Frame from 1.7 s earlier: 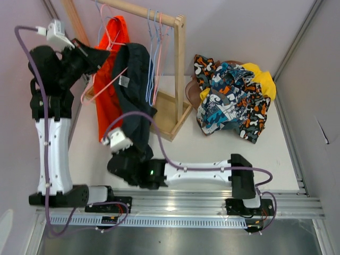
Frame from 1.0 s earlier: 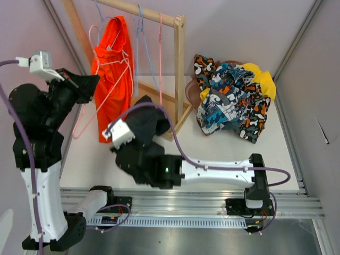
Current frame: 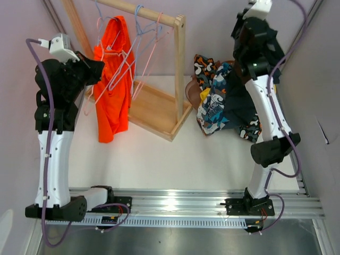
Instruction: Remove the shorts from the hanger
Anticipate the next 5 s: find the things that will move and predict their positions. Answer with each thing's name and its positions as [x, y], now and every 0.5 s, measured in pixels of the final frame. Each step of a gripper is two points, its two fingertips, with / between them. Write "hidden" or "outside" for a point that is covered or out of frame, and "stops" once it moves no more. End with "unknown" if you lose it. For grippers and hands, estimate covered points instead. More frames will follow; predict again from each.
dark navy shorts: [250, 85] [247, 87] [245, 88] stops
orange shorts: [113, 79] [113, 79] [114, 79] [113, 79] [113, 79] [114, 78] [112, 78] [110, 84] [107, 89] [103, 93] [112, 102]
pink wire hanger: [107, 70] [117, 59] [124, 53] [127, 55] [124, 55] [127, 51] [128, 49] [133, 51] stops
blue wire hanger: [105, 37] [105, 37] [105, 37] [105, 37] [105, 37] [104, 35] [103, 36] [97, 40] [92, 45] [88, 50] [87, 58]
robot's left gripper: [103, 63]/[103, 63] [112, 39]/[112, 39] [129, 38]/[129, 38] [97, 36]/[118, 32] [77, 29]/[98, 23] [101, 34]/[105, 33] [103, 32]/[103, 32] [89, 28]/[89, 28] [92, 43]/[92, 43] [87, 50]/[87, 50] [92, 53]/[92, 53]
robot's right gripper: [244, 20]/[244, 20] [209, 96]/[228, 98] [211, 104]/[230, 107] [215, 111]/[233, 114] [216, 117]/[235, 120] [217, 120]/[235, 124] [208, 123]/[227, 123] [125, 111]/[147, 97] [75, 137]/[95, 119] [92, 119]/[99, 115] [108, 153]/[108, 153]

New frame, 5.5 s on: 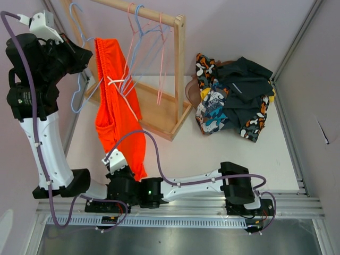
orange shorts: [120, 110] [123, 119] [122, 105] [131, 120] [138, 132] [138, 133] [140, 135] stops
pink wire hanger: [136, 53] [137, 53] [136, 53] [137, 54] [136, 53] [138, 52] [138, 44] [143, 42] [147, 42] [150, 41] [152, 42]
blue wire hanger: [87, 66] [94, 91] [90, 81] [104, 100] [108, 122] [95, 104] [103, 71] [112, 54] [118, 52] [124, 51] [128, 51]
robot's left gripper: [90, 52]/[90, 52] [97, 81]/[97, 81] [93, 77]/[93, 77] [105, 75]/[105, 75] [114, 121]/[114, 121] [98, 99]/[98, 99] [114, 64]/[114, 64] [113, 42]/[113, 42] [120, 45]/[120, 45] [124, 41]/[124, 41] [131, 41]/[131, 41]
robot's right gripper: [114, 165]/[114, 165] [108, 129]/[108, 128] [119, 116]/[119, 116] [123, 145]/[123, 145] [125, 130]/[125, 130] [139, 142]/[139, 142] [148, 150]/[148, 150] [158, 148]/[158, 148] stops

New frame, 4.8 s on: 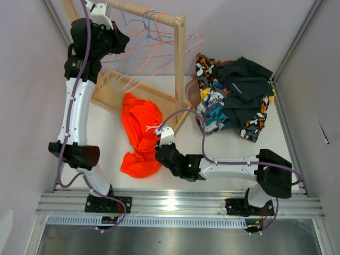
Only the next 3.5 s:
orange shorts: [141, 135] [141, 136] [152, 134] [194, 112] [226, 81] [226, 99] [229, 95] [229, 95]
robot's left gripper: [129, 39]/[129, 39] [125, 51]/[132, 51] [99, 74]/[120, 74] [98, 97]/[118, 96] [103, 101]/[123, 101] [100, 101]/[121, 99] [94, 103]/[115, 104] [73, 102]/[97, 102]
robot's right gripper: [160, 147]/[160, 147] [159, 148]/[159, 148] [168, 153]/[168, 153] [210, 67]/[210, 67] outside [232, 65]/[251, 70] [223, 118]/[238, 108] [215, 123]/[233, 115]

